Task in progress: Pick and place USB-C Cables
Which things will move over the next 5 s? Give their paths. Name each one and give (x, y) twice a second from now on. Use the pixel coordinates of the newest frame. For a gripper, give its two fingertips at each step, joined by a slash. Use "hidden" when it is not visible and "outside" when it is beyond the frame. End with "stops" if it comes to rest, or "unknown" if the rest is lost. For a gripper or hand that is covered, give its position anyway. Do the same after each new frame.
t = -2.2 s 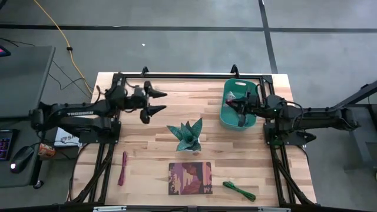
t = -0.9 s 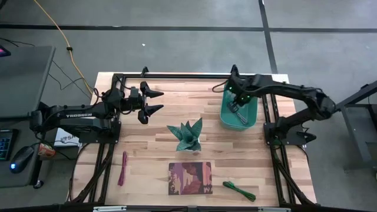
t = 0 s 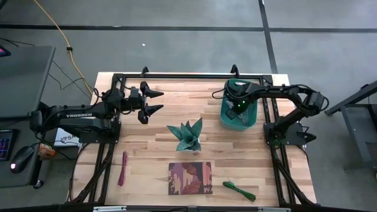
robot's right gripper: (236, 112)/(236, 112) (235, 113)/(237, 111) (234, 113)/(239, 109) (229, 103)/(234, 98) (232, 99)/(235, 93) (230, 99)/(233, 92) (222, 106)/(224, 98) (221, 112)/(221, 103) (221, 111)/(221, 103) (222, 123)/(220, 114) (231, 152)/(232, 145)

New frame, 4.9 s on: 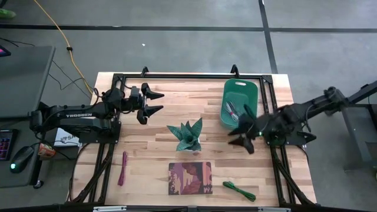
green coiled cable: (239, 191) (239, 191) (239, 191) (239, 191) (239, 191) (239, 191) hidden hidden hidden (223, 129) (235, 113)
robot's right gripper: (229, 144)/(229, 136) (237, 180)/(240, 172) (237, 191)/(241, 183) (235, 194)/(239, 186) (237, 195)/(241, 188) (239, 191)/(242, 187) (242, 188)/(242, 187) (239, 172)/(239, 171) (222, 162)/(222, 162) (221, 126)/(221, 126) (235, 114)/(235, 114)

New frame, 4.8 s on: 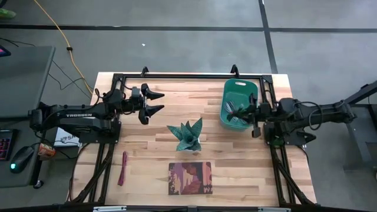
green coiled cable: (235, 114) (235, 113) (239, 90) (237, 98) (236, 105) (235, 111) stops
robot's right gripper: (234, 115)/(234, 115) (234, 112)/(234, 112) (237, 93)/(237, 93) (237, 104)/(237, 104) (237, 113)/(237, 113) (235, 114)/(237, 113) (234, 115)/(239, 112) (233, 107)/(239, 101) (221, 110)/(222, 101) (220, 119)/(220, 109) (220, 119)/(220, 109)

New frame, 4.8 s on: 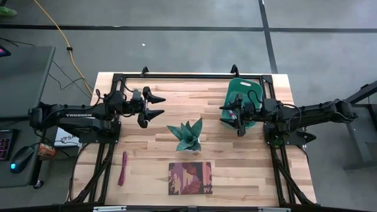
magenta coiled cable: (123, 168) (123, 168) (123, 168) (123, 168) (123, 168) hidden hidden hidden hidden (154, 129) (165, 114)
robot's left gripper: (165, 100)/(164, 111) (165, 101)/(164, 111) (164, 108)/(166, 117) (136, 125)/(142, 132) (125, 149)/(132, 157) (120, 162)/(127, 170) (122, 165)/(129, 172) (124, 167)/(127, 170) (140, 161)/(140, 161) (153, 115)/(153, 115) (172, 106)/(172, 106)

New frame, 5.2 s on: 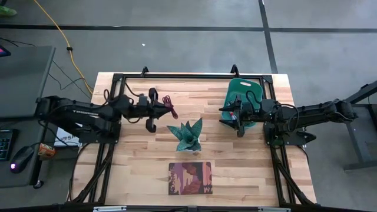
magenta coiled cable: (170, 107) (181, 103) (197, 103) (210, 105) (211, 108) (211, 109) (211, 109) (216, 108) (223, 107) (228, 106) (230, 94)
robot's left gripper: (173, 107)/(173, 107) (173, 103)/(173, 103) (191, 95)/(191, 95) (211, 107)/(211, 107) (214, 109)/(214, 109) (213, 110)/(213, 110) (213, 110)/(213, 111) (205, 100)/(205, 107) (176, 106)/(175, 114) (165, 107)/(164, 115) (165, 107)/(164, 115)
robot's right gripper: (220, 120)/(219, 110) (219, 121)/(219, 111) (213, 117)/(214, 107) (210, 114)/(212, 104) (210, 117)/(211, 107) (204, 120)/(204, 110) (206, 116)/(206, 115) (211, 114)/(211, 114) (219, 114)/(219, 114) (221, 113)/(221, 113) (224, 100)/(224, 100)

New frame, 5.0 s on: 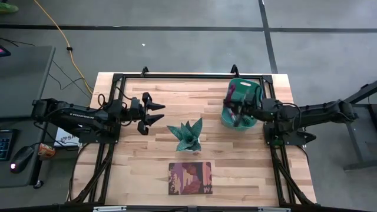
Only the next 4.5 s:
magenta coiled cable: (230, 95) (235, 84) (236, 91) (237, 101) (237, 104) (238, 108) (239, 111) stops
robot's right gripper: (223, 102)/(223, 101) (242, 83)/(242, 83) (241, 110)/(241, 110) (240, 112)/(240, 112) (238, 113)/(240, 113) (237, 113)/(241, 112) (236, 103)/(243, 99) (231, 95)/(236, 89) (223, 110)/(222, 101) (222, 116)/(220, 106)

